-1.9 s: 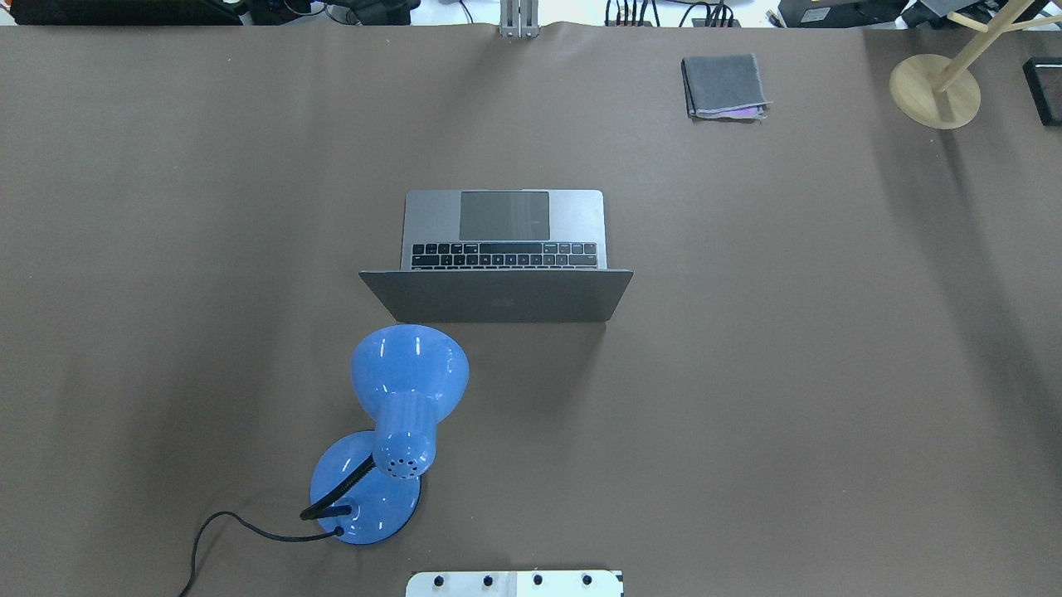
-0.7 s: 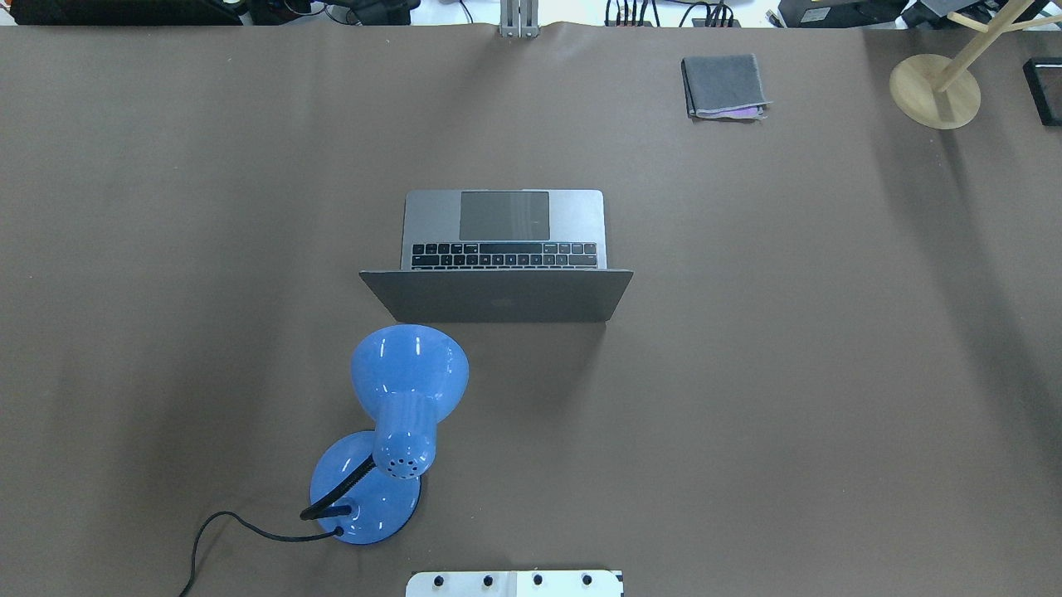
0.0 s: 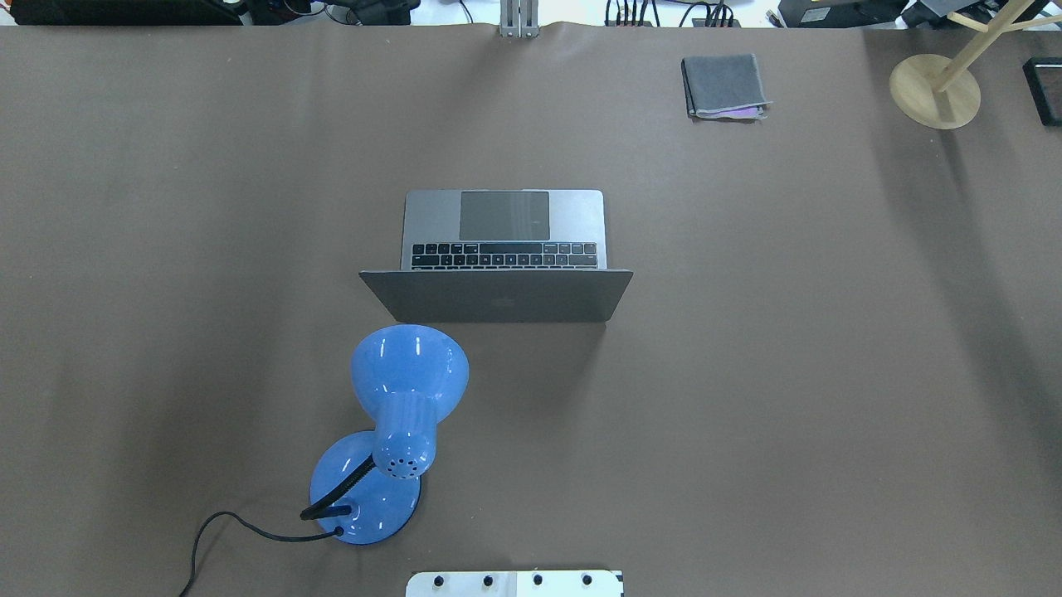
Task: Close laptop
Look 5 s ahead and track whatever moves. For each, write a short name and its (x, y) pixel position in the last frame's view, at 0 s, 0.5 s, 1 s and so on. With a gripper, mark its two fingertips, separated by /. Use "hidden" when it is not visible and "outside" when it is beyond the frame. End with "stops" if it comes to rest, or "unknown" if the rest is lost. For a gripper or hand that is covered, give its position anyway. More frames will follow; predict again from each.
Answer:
robot's left gripper: outside outside outside outside (28, 137)/(95, 110) (160, 181)/(222, 152) (261, 225)/(287, 213) (328, 261)/(328, 261) (354, 293)/(354, 293) (373, 321)/(373, 321) (386, 319)/(386, 319)
robot's right gripper: outside outside outside (1057, 109)/outside (955, 97)/(1014, 106) (861, 129)/(918, 142) (827, 205)/(844, 208) (764, 288)/(764, 288) (692, 336)/(692, 336) (644, 340)/(644, 340) (613, 312)/(613, 312)

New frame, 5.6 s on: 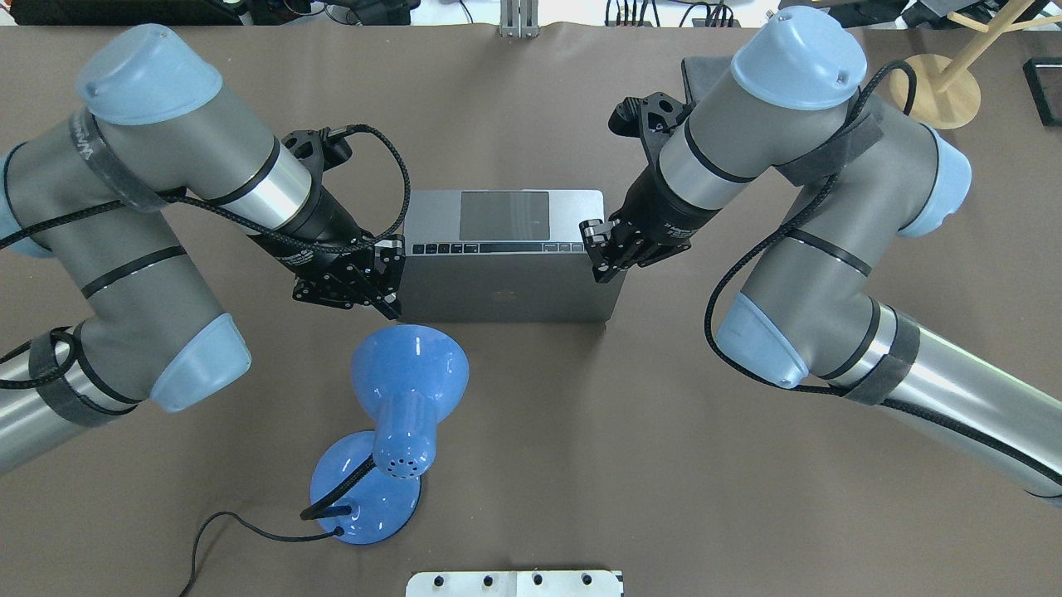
robot's left gripper: (397, 312)/(397, 312) (419, 291)/(419, 291) (434, 266)/(434, 266) (445, 235)/(445, 235) (461, 207)/(461, 207) (456, 194)/(456, 194) (453, 208)/(453, 208) (455, 213)/(455, 213) (444, 189)/(445, 189) (320, 140)/(361, 133) (156, 112)/(229, 106)
robot's right gripper: (598, 276)/(598, 276) (600, 254)/(600, 254) (589, 244)/(589, 244) (567, 222)/(567, 222) (549, 192)/(549, 192) (538, 181)/(538, 181) (539, 202)/(539, 202) (537, 208)/(537, 208) (548, 170)/(549, 170) (620, 121)/(649, 124) (762, 85)/(819, 91)

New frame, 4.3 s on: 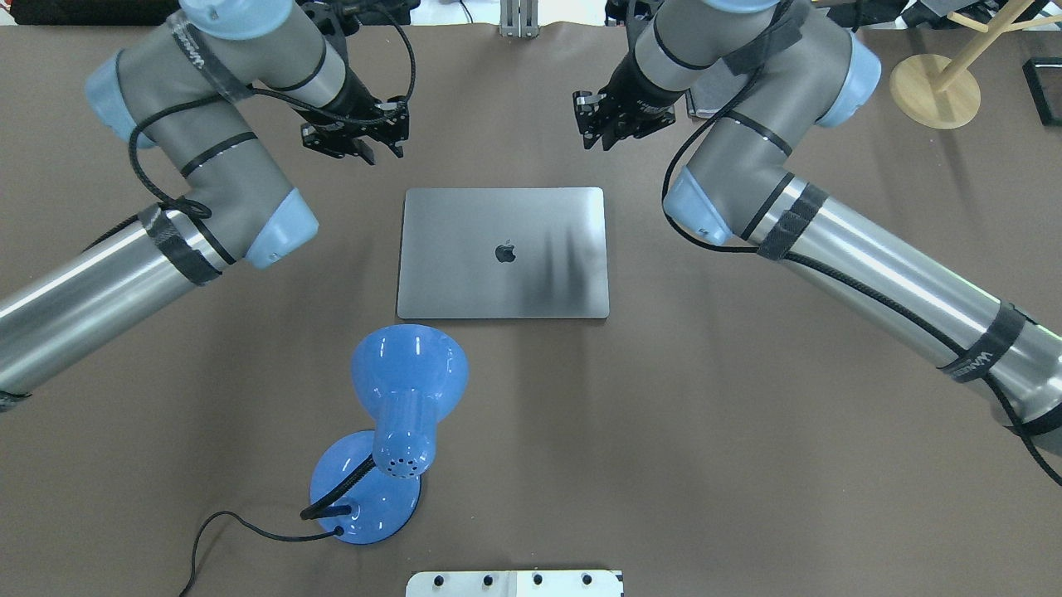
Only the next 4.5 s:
robot's left gripper: (374, 159)/(398, 153) (209, 118)/(278, 113) (16, 113)/(91, 107) outside outside outside outside stops
robot's right gripper: (589, 143)/(604, 144) (706, 89)/(759, 95) (861, 96)/(918, 96) (1012, 140)/outside (1053, 173)/outside (1058, 189)/outside outside stops

